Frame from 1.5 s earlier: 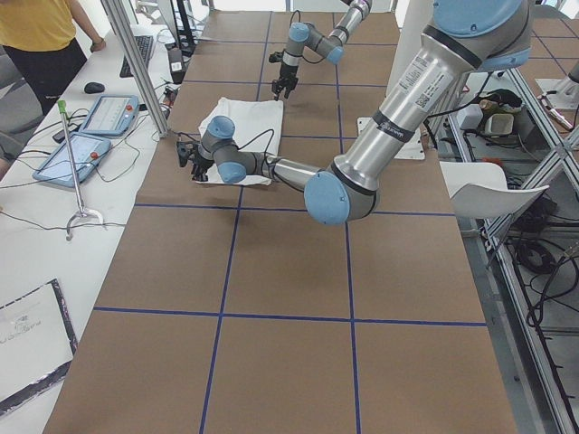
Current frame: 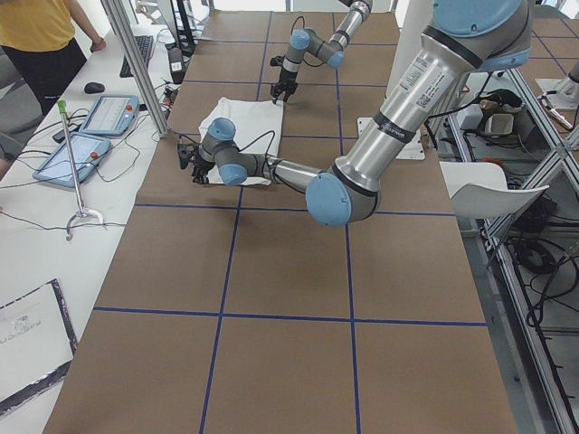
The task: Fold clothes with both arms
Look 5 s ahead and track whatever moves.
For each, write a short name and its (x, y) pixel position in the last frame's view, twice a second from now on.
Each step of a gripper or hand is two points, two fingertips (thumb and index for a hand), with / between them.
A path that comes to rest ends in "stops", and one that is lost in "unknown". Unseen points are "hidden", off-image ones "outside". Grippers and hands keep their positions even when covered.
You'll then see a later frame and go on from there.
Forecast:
white cloth garment: (241, 140) (255, 136) (269, 132) (284, 128) (297, 125) (310, 123) (312, 122) (312, 122) (304, 124) (295, 127) (280, 133)
robot's left gripper: (195, 182)/(194, 176) (195, 180)/(194, 174) (197, 171)/(196, 166) (218, 157)/(217, 151) (255, 148)/(252, 140) (290, 152)/(283, 142) (307, 159)/(300, 149) (309, 162)/(303, 153) (301, 161)/(300, 160) (266, 155)/(266, 155) (221, 157)/(221, 156)
robot's right gripper: (275, 104)/(284, 103) (281, 106)/(281, 105) (292, 101)/(293, 101) (337, 98)/(338, 98) (369, 97)/(370, 97) (364, 100)/(370, 93) (334, 95)/(346, 86) (321, 96)/(334, 87) stops

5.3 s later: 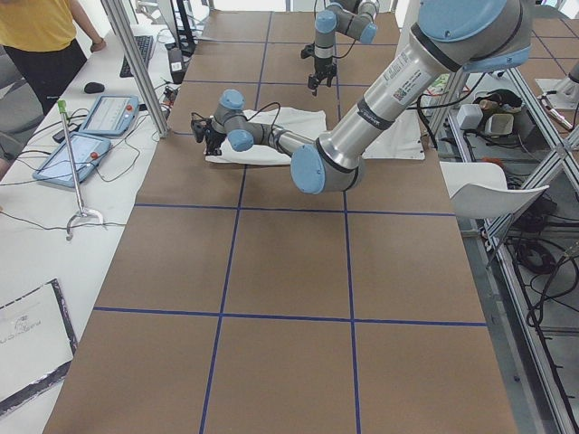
robot's left gripper: (208, 155)/(208, 154) (201, 154)/(201, 154) (196, 155)/(196, 147) (206, 157)/(205, 142) (206, 157)/(205, 142) (205, 156)/(205, 141) (210, 153)/(209, 138) stops
robot's right gripper: (315, 96)/(328, 88) (309, 102)/(322, 95) (300, 111)/(309, 102) (302, 120)/(304, 107) (305, 122)/(304, 108) (308, 106)/(306, 92) (308, 105)/(313, 94) (308, 112)/(323, 110) (310, 118)/(325, 117) stops

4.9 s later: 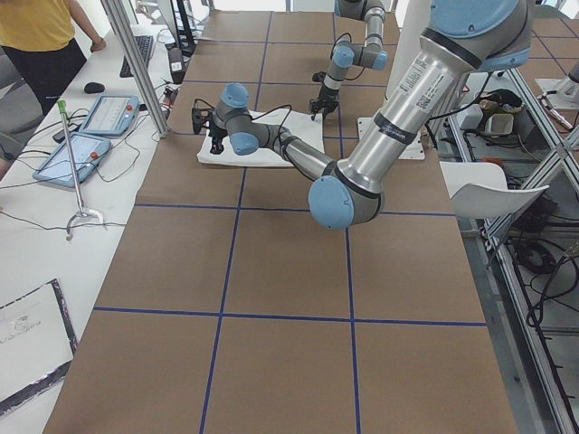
white cloth garment: (263, 138) (263, 138) (263, 138) (263, 138) (263, 138) (263, 138) (263, 138) (268, 137) (277, 134) (280, 132) (274, 133)
robot's left gripper: (212, 152)/(211, 137) (212, 152)/(211, 137) (238, 152)/(234, 137) (293, 152)/(286, 139) (320, 164)/(312, 152) (323, 168)/(315, 157) (324, 165)/(320, 160) (323, 159)/(322, 158) (331, 139)/(331, 139) (339, 120)/(339, 120) (309, 118)/(309, 118)
robot's right gripper: (313, 121)/(322, 120) (317, 121)/(318, 121) (317, 119)/(318, 119) (317, 118)/(318, 118) (317, 118)/(318, 118) (317, 118)/(319, 118) (317, 118)/(319, 118) (318, 116)/(319, 116) (331, 108)/(333, 108) (333, 95)/(334, 95) (308, 91)/(309, 91)

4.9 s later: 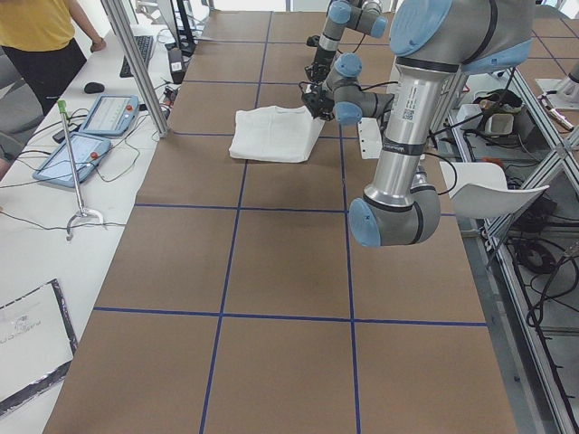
white cloth garment: (275, 133) (271, 134) (266, 135) (262, 135) (255, 134) (249, 134) stops
robot's left gripper: (314, 117)/(314, 117) (283, 125)/(283, 124) (260, 135)/(260, 134) (245, 138)/(244, 138) (234, 141)/(234, 141) (227, 142)/(227, 142) (211, 151)/(209, 145) (209, 152)/(206, 144) (218, 147)/(217, 141) (237, 135)/(237, 135) (243, 129)/(243, 129)
robot's right gripper: (312, 91)/(313, 91) (287, 96)/(288, 96) (267, 106)/(268, 106) (253, 108)/(255, 108) (246, 108)/(247, 108) (238, 109)/(240, 108) (224, 103)/(235, 101) (219, 97)/(235, 94) (225, 89)/(239, 86) (228, 79)/(241, 75) (231, 68)/(244, 64)

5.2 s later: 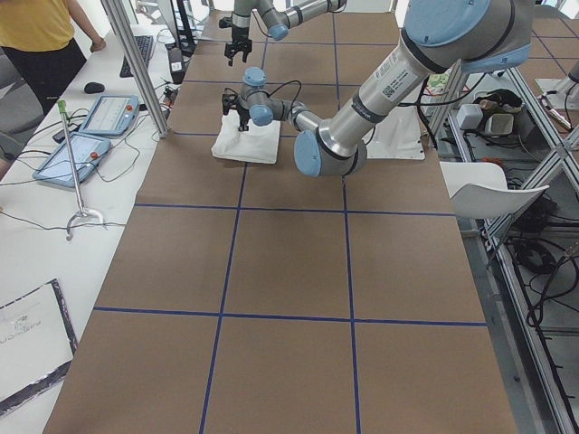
robot's left gripper: (241, 130)/(241, 130) (229, 136)/(229, 136) (205, 134)/(205, 134) (193, 140)/(193, 140) (194, 170)/(194, 169) (212, 208)/(217, 201) (214, 253)/(231, 231) (220, 273)/(237, 247) (227, 279)/(243, 252) (226, 278)/(242, 251) (223, 275)/(239, 249)
robot's right gripper: (232, 67)/(244, 64) (232, 67)/(245, 64) (233, 67)/(246, 63) (231, 58)/(243, 54) (240, 45)/(247, 39) (253, 33)/(256, 27) (267, 28)/(268, 22) (273, 20)/(274, 13) (278, 16)/(278, 8) stops

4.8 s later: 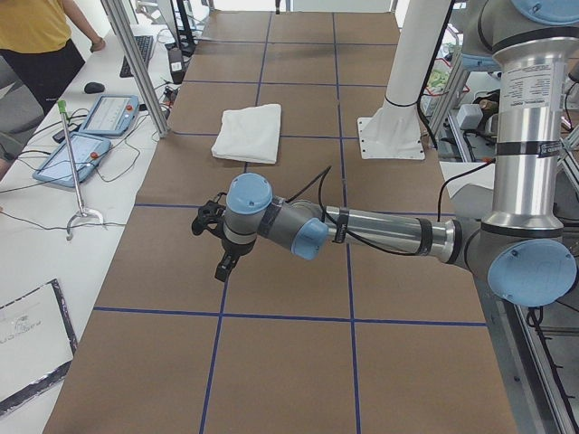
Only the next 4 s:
green-handled reacher tool: (76, 172) (76, 172) (76, 172) (76, 172) (76, 172) (76, 171) (77, 161) (78, 151) (80, 142)
hand on the left: outside outside outside outside outside (61, 95)/(55, 110) (61, 90)/(54, 103) (60, 85)/(53, 95) (59, 80)/(52, 89)
robot's left gripper: (224, 276)/(240, 249) (222, 275)/(239, 248) (222, 275)/(239, 248) (219, 265)/(237, 240) (217, 258)/(236, 234) stops

